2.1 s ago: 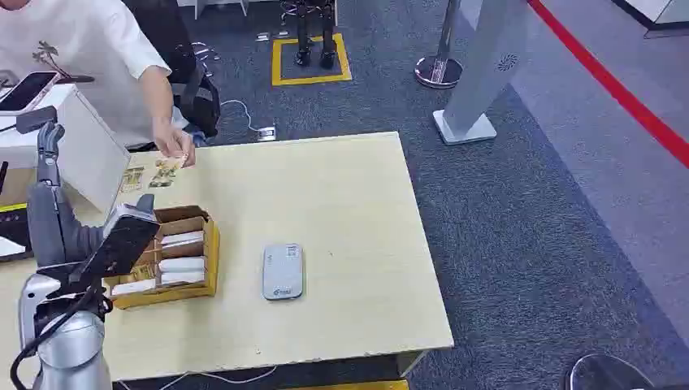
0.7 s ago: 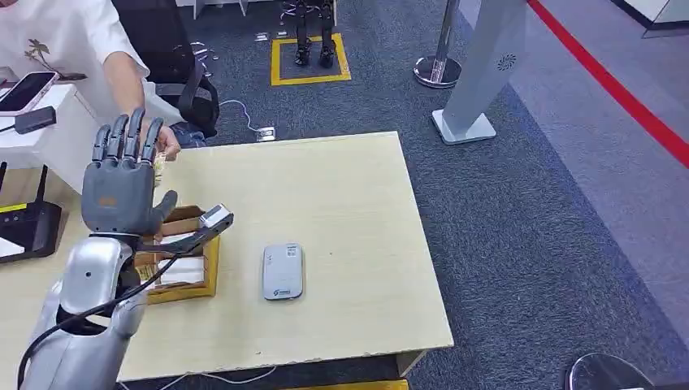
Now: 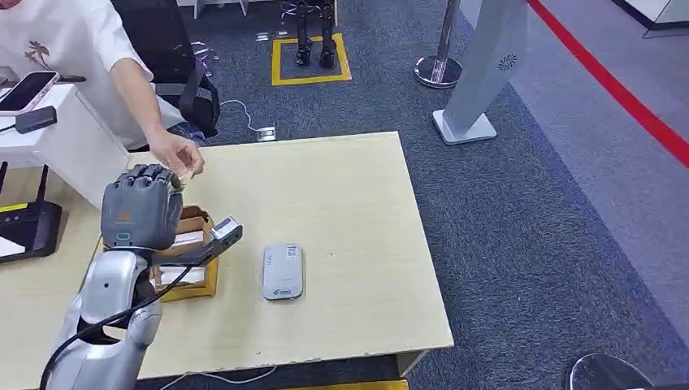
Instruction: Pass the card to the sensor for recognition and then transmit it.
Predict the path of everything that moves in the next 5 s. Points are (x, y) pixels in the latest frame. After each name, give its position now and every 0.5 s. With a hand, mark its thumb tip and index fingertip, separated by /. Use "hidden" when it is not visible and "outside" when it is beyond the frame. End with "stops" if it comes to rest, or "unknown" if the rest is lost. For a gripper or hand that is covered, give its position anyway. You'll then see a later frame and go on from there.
yellow patterned card: (174, 183) (181, 189) (207, 197) (240, 215) (282, 248) (288, 264) (270, 266) (211, 212) (119, 143) (85, 136) (87, 136)
robot hand: (177, 191)/(173, 177) (179, 194)/(174, 180) (212, 201)/(209, 189) (246, 218)/(244, 207) (281, 250)/(279, 238) (288, 266)/(285, 254) (273, 268)/(270, 256) (214, 215)/(210, 204) (121, 147)/(114, 137) (83, 139)/(78, 129) (93, 143)/(79, 124)
human hand: (181, 172)/(192, 176) (185, 180)/(188, 195) (144, 175)/(145, 193) (120, 171)/(119, 190) (121, 168)/(120, 187) (120, 166)/(119, 185) (121, 167)/(120, 185) (124, 160)/(126, 178) (123, 130)/(142, 147) (92, 128)/(96, 142) (95, 125)/(97, 140)

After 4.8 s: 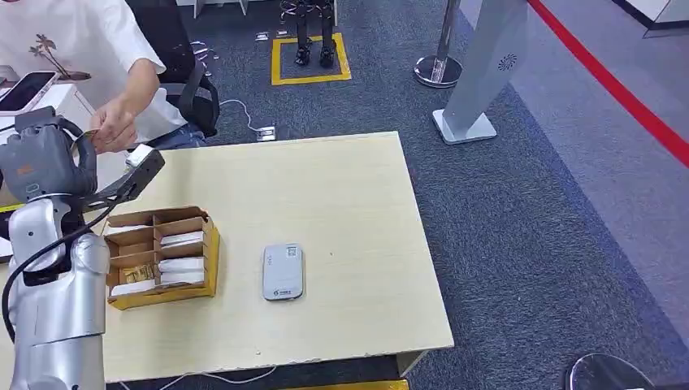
yellow patterned card: (86, 137) (89, 135) (127, 148) (128, 171) (128, 176) stops
robot hand: (84, 140)/(79, 130) (105, 147)/(79, 115) (145, 168)/(98, 95) (194, 245)/(175, 175) (192, 297)/(185, 225) (185, 308)/(181, 236) (168, 301)/(171, 233) (171, 305)/(178, 237) (175, 312)/(182, 245) (175, 317)/(180, 250) (179, 305)/(182, 255)
human hand: (93, 128)/(96, 142) (98, 120)/(99, 138) (124, 129)/(135, 145) (128, 157)/(130, 173) (126, 164)/(127, 181) (138, 160)/(143, 168) stops

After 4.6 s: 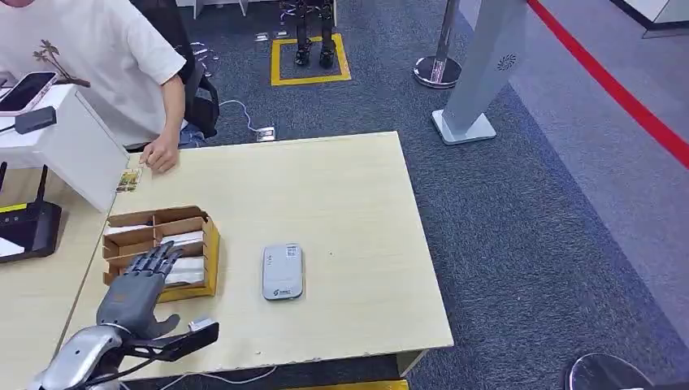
robot hand: (175, 318)/(180, 251) (180, 302)/(183, 256) (184, 286)/(186, 262) (185, 276)/(188, 262) (186, 270)/(191, 259) (196, 273)/(195, 243) (201, 281)/(195, 229) (199, 286)/(192, 224) (191, 291)/(185, 227) (183, 296)/(179, 230) (176, 294)/(170, 229)

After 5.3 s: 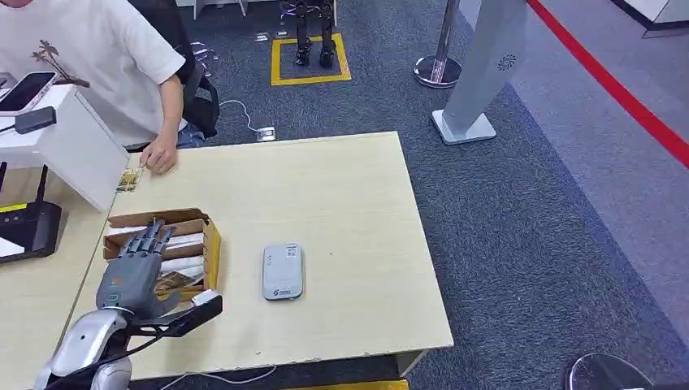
golden brown card: (172, 281) (174, 280) (174, 280) (173, 280) (172, 280) (171, 285) (170, 284) (159, 232) (122, 174) (107, 149) (116, 140)
robot hand: (177, 295)/(172, 229) (183, 304)/(178, 237) (186, 304)/(181, 238) (180, 306)/(174, 240) (172, 308)/(166, 242) (166, 294)/(165, 271) (165, 288)/(165, 276) (153, 237)/(150, 225) (114, 179)/(108, 166) (101, 155)/(95, 141) (116, 156)/(96, 124)
human hand: (141, 164)/(149, 169) (141, 164)/(149, 169) (142, 164)/(149, 169) (142, 164)/(149, 169) (142, 165)/(149, 169) (142, 165)/(149, 169) (142, 165)/(149, 169) (144, 161)/(149, 167) (123, 146)/(140, 157) (115, 139)/(128, 152) (121, 130)/(125, 145)

